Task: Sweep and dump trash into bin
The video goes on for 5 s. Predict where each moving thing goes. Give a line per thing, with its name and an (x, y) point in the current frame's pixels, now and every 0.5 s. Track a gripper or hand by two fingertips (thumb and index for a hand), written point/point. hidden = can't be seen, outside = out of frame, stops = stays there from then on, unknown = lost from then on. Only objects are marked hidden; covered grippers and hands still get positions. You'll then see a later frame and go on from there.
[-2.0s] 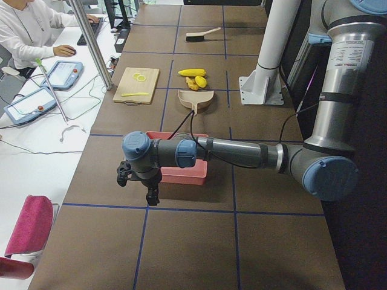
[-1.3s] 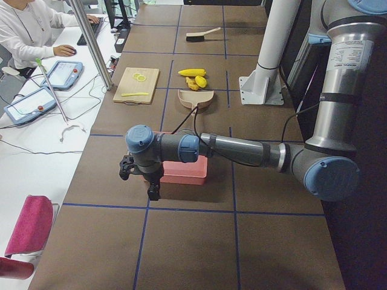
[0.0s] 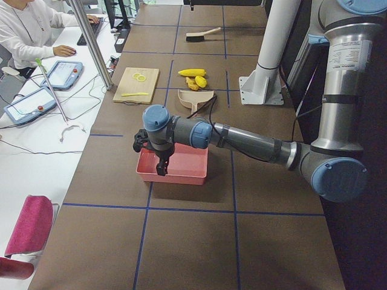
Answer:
hand on the right: (93, 22)/(99, 21) (93, 22)/(99, 21) (93, 22)/(99, 21) (93, 22)/(99, 21) (93, 22)/(99, 21) (68, 12)/(71, 11) (40, 2)/(39, 0) (42, 2)/(41, 0) stops
robot's left gripper: (166, 173)/(172, 154) (171, 135)/(182, 122) (176, 115)/(190, 108) (185, 110)/(199, 104) (186, 108)/(200, 102) (186, 107)/(199, 101) (187, 107)/(200, 102) (188, 107)/(203, 104) (188, 109)/(203, 108) (190, 112)/(202, 111) (193, 113)/(198, 113)
robot's right gripper: (193, 9)/(192, 6) (196, 16)/(195, 12) (203, 23)/(202, 18) (207, 27)/(206, 23) (211, 34)/(210, 29) (213, 34)/(213, 30) (212, 34)/(212, 32) (211, 34)/(211, 33) (212, 36)/(211, 34) stops

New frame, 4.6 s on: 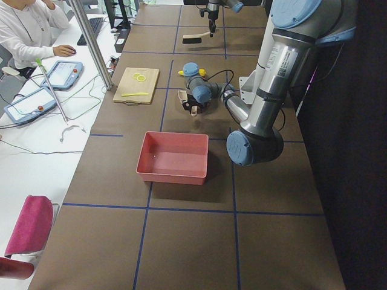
hand brush with black bristles: (198, 37) (197, 42) (198, 48) (202, 57) (205, 64) (206, 69) (206, 69) (206, 67) (205, 62) (203, 55) (199, 47)
beige dustpan: (195, 100) (194, 100) (193, 100) (193, 100) (193, 98) (195, 93) (196, 90) (195, 86) (192, 82) (188, 79) (185, 77)
yellow toy corn cob: (192, 72) (192, 72) (192, 72) (192, 72) (192, 73) (191, 76) (189, 77) (188, 77) (188, 76) (186, 72) (184, 70)
tan toy ginger root: hidden hidden hidden hidden hidden (186, 83) (186, 83) (187, 83) (186, 81) (183, 79) (181, 76)
hand on the right: (44, 2)/(42, 0) (45, 2)/(43, 0) (46, 2)/(44, 0) (46, 2)/(45, 0) (46, 2)/(45, 0) (45, 2)/(44, 0) (70, 11)/(72, 9) (91, 20)/(96, 18) (93, 22)/(100, 21) stops
robot's left gripper: (191, 113)/(201, 112) (192, 113)/(197, 113) (192, 113)/(197, 112) (191, 113)/(196, 112) (192, 112)/(197, 111) (194, 107)/(199, 107) (195, 102)/(200, 102) (196, 99)/(200, 99) (194, 95)/(199, 95) (193, 90)/(198, 89) (193, 87)/(197, 85)
robot's right gripper: (211, 36)/(211, 35) (211, 40)/(210, 38) (211, 46)/(211, 45) (216, 57)/(216, 55) (219, 63)/(219, 61) (221, 67)/(220, 65) (221, 70)/(221, 69) (221, 70)/(220, 68) (221, 61)/(220, 59) (220, 57)/(220, 55) (215, 50)/(215, 48)

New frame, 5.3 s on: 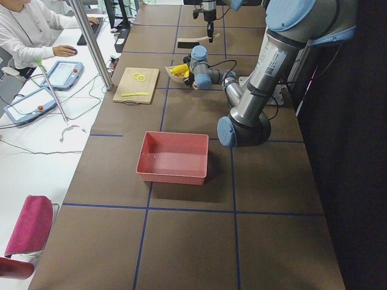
beige dustpan: (183, 75) (171, 85) (159, 95) (149, 112) (144, 134) (144, 153) (146, 161) (151, 161) (161, 139) (171, 118) (182, 100)
yellow toy corn cob: (183, 69) (170, 78) (158, 88) (148, 104) (144, 125) (145, 143) (173, 154) (195, 162) stops
yellow oval toy potato: (189, 74) hidden hidden hidden hidden (161, 154) (172, 160) (181, 164) stops
tan toy ginger root: (180, 75) (167, 85) (155, 95) (145, 111) (137, 132) (133, 147) (150, 150) (165, 152) stops
robot's left gripper: (190, 87)/(195, 86) (183, 93)/(187, 91) (171, 105)/(176, 103) (160, 129)/(167, 127) (151, 156)/(159, 155) (138, 173)/(146, 175) (123, 171)/(130, 175) (122, 168)/(129, 172) (129, 143)/(136, 145) (158, 121)/(164, 122) (181, 112)/(186, 112)

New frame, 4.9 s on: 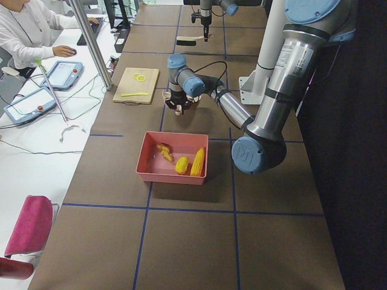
hand brush with black bristles: (193, 40) (196, 38) (197, 38) (197, 38) (197, 38) (199, 39) stops
beige dustpan: (179, 100) (195, 98) (199, 97) (196, 98) stops
hand on the left: (71, 49)/(76, 51) (71, 49)/(76, 51) (71, 49)/(76, 51) (71, 49)/(76, 51) (71, 49)/(77, 51) (71, 48)/(77, 51) (71, 48)/(77, 51) (71, 48)/(77, 51) (70, 49)/(76, 51) (67, 47)/(72, 49) (63, 45)/(68, 46)
hand on the right: (93, 23)/(99, 23) (93, 23)/(99, 23) (93, 23)/(99, 23) (93, 23)/(99, 23) (93, 23)/(99, 23) (93, 23)/(99, 23) (93, 23)/(99, 23) (93, 22)/(98, 22) (93, 22)/(99, 22) (77, 27)/(82, 28) (59, 33)/(63, 36)
robot's left gripper: (177, 114)/(183, 114) (194, 109)/(199, 109) (197, 109)/(202, 109) (192, 108)/(198, 108) (188, 108)/(199, 108) (183, 103)/(198, 105) (182, 103)/(197, 104) (182, 102)/(197, 104) (179, 105)/(194, 106) (163, 132)/(180, 128) (150, 176)/(166, 164)
robot's right gripper: (206, 40)/(207, 39) (209, 38)/(210, 37) (210, 38)/(210, 36) (210, 38)/(211, 36) (210, 39)/(210, 37) (212, 39)/(212, 37) (214, 39)/(214, 38) (213, 40)/(214, 37) (209, 34)/(210, 30) (204, 20)/(205, 18) (202, 13)/(203, 10)

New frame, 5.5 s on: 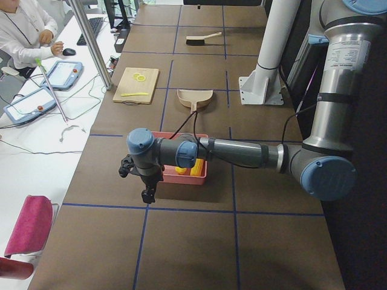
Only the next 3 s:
hand on the left: (59, 43)/(64, 43) (59, 43)/(64, 44) (56, 40)/(61, 42) (51, 36)/(56, 38) (49, 38)/(54, 40) (47, 41)/(51, 43) (45, 43)/(50, 45)
robot's left gripper: (154, 202)/(161, 182) (160, 205)/(164, 184) (164, 212)/(170, 191) (173, 224)/(179, 203) (177, 224)/(183, 202) (178, 228)/(183, 206) (179, 228)/(184, 206)

